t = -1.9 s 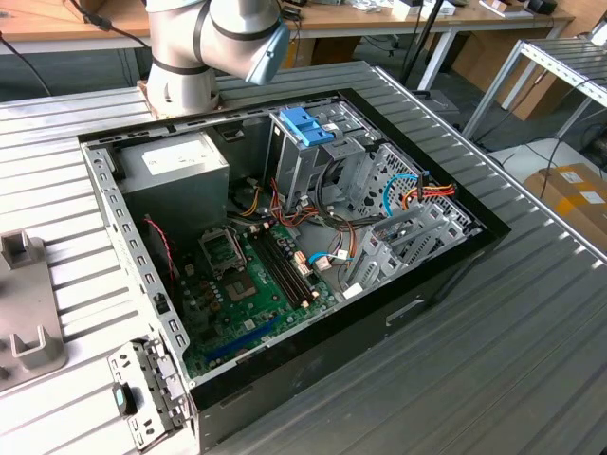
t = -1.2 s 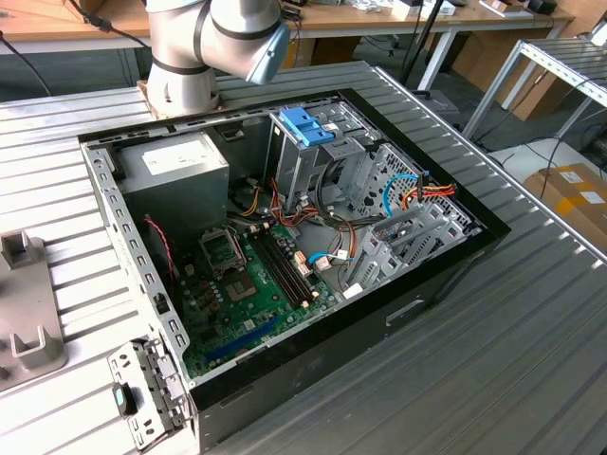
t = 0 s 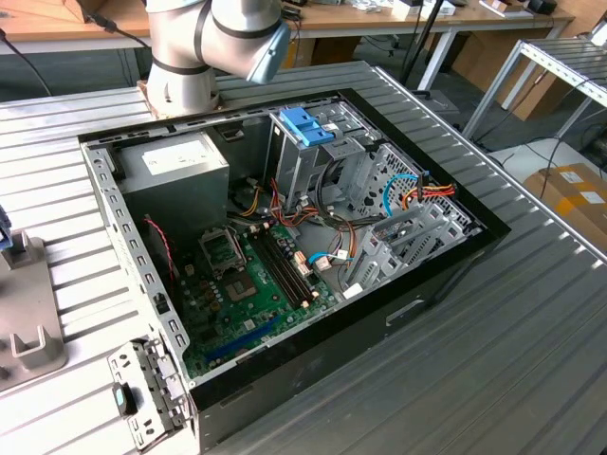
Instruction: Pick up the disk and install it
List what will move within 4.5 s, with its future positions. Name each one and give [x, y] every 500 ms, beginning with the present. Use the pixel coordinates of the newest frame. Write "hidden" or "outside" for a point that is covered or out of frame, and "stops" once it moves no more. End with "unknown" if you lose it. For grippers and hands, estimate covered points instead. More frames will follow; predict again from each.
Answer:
hard disk in blue caddy: [4, 228] [7, 218] [10, 209] [12, 202] [14, 195] [15, 188] [19, 181] [21, 175] [24, 173] [27, 171]

